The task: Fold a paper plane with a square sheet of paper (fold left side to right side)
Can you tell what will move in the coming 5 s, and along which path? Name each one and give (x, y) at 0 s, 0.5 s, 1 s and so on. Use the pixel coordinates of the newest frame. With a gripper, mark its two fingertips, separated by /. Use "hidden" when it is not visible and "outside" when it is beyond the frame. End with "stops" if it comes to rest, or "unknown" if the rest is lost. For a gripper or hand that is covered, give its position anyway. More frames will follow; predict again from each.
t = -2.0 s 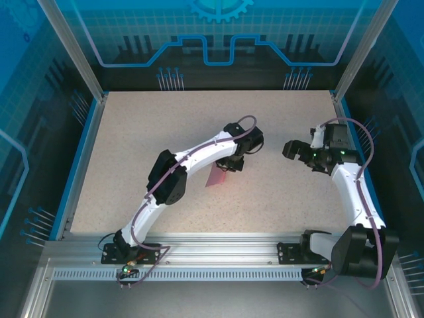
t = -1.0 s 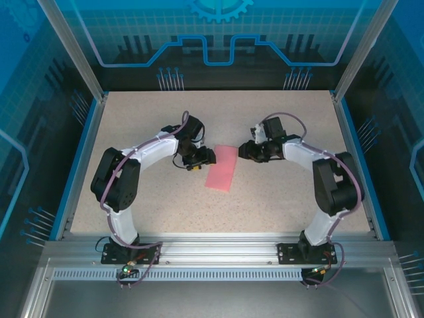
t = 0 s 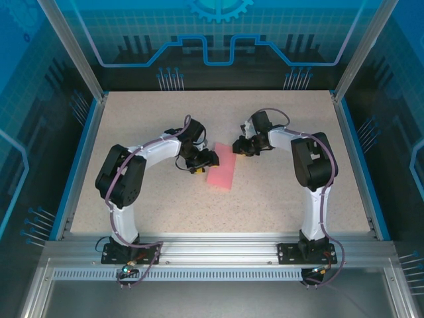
robot's left gripper: (204, 171)/(216, 167) (208, 174)/(218, 170) (213, 174)/(213, 174) (215, 176)/(215, 176) (216, 177)/(216, 177) (216, 177)/(217, 177) (206, 170)/(213, 166) (225, 159)/(228, 158) (226, 166)/(228, 166) stops
robot's right gripper: (233, 152)/(236, 153) (233, 152)/(236, 153) (236, 150)/(244, 151) (229, 185)/(240, 178) (216, 196)/(226, 183) (218, 188)/(219, 186) (221, 186)/(221, 186) (221, 189)/(221, 189) (223, 187)/(223, 187) (232, 181)/(232, 181) (236, 179)/(236, 179)

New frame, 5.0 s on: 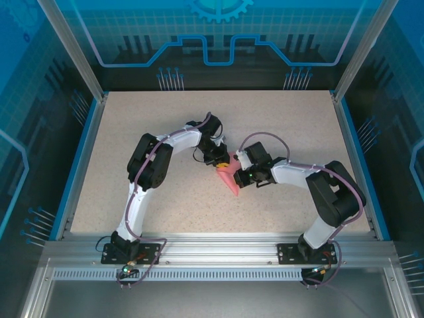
robot's left gripper: (226, 167)/(228, 166) (226, 167)/(228, 166) (226, 167)/(228, 166) (226, 167)/(228, 166) (226, 167)/(228, 166) (226, 167)/(228, 166) (226, 167)/(228, 166) (226, 167)/(228, 166) (226, 167)/(228, 166) (226, 167)/(228, 166) (220, 155)/(224, 154)

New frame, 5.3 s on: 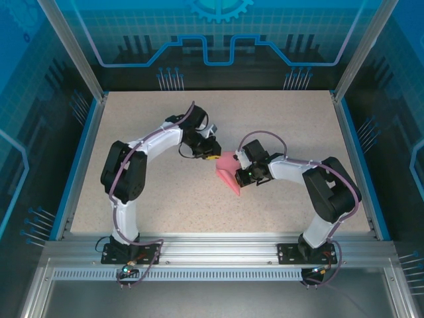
robot's left gripper: (218, 158)/(220, 157) (227, 173)/(229, 172) (227, 177)/(229, 177) (224, 181)/(226, 180) stops
robot's right gripper: (238, 180)/(238, 180) (238, 180)/(238, 180) (238, 180)/(238, 180) (238, 180)/(238, 180) (239, 177)/(242, 177) (232, 181)/(232, 181) (229, 187)/(229, 187) (231, 188)/(231, 188) (237, 192)/(237, 192) (244, 198)/(244, 198) (234, 185)/(234, 185)

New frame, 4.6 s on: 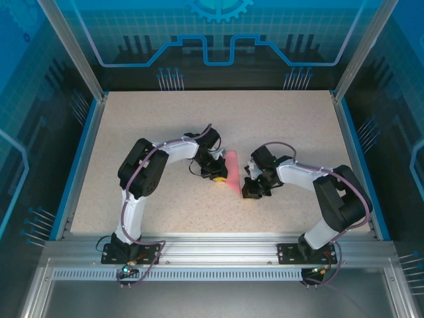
robot's left gripper: (224, 181)/(225, 180) (223, 181)/(225, 180) (225, 180)/(227, 180) (228, 183)/(229, 183) (227, 183)/(228, 183) (226, 183)/(227, 183) (217, 177)/(218, 177) (207, 171)/(210, 171) (201, 169)/(209, 166) (214, 178)/(222, 174) (221, 171)/(225, 169)
robot's right gripper: (244, 198)/(244, 198) (235, 187)/(235, 187) (236, 188)/(236, 188) (236, 189)/(236, 189) (236, 189)/(236, 189) (236, 189)/(236, 189) (236, 188)/(236, 188) (237, 188)/(237, 188) (238, 175)/(246, 173) (235, 180)/(244, 177) (231, 188)/(239, 184)

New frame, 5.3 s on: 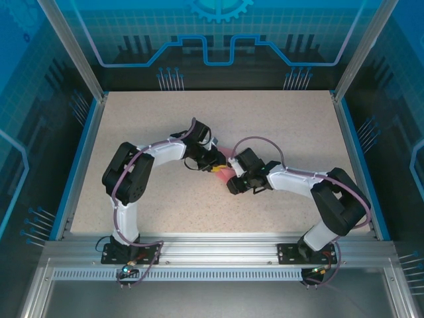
robot's left gripper: (222, 169)/(226, 167) (223, 168)/(227, 166) (213, 160)/(222, 154) (213, 168)/(220, 165) (219, 172)/(226, 168) stops
robot's right gripper: (231, 187)/(239, 182) (234, 185)/(237, 183) (235, 185)/(235, 185) (232, 185)/(232, 185) (232, 186)/(232, 186) (231, 187)/(232, 187) (231, 178)/(235, 177) (230, 175)/(234, 176) (231, 176)/(231, 176) (234, 176)/(234, 176) (235, 176)/(235, 176)

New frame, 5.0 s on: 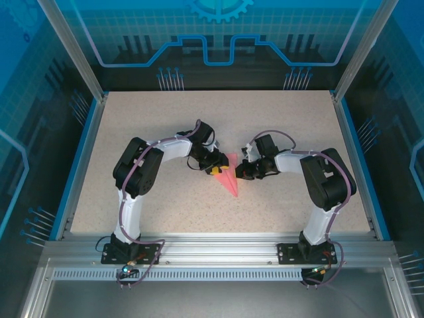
robot's left gripper: (221, 172)/(227, 169) (221, 173)/(227, 169) (221, 173)/(227, 169) (221, 172)/(228, 169) (220, 172)/(228, 168) (226, 165)/(229, 164) (231, 171)/(231, 171) (228, 173)/(228, 173) stops
robot's right gripper: (235, 176)/(235, 176) (236, 178)/(236, 178) (236, 177)/(236, 177) (236, 176)/(236, 176) (236, 177)/(236, 177) (236, 177)/(236, 177) (236, 177)/(236, 177) (236, 177)/(236, 177) (235, 171)/(237, 171) (228, 186)/(229, 186) (230, 190)/(231, 191)

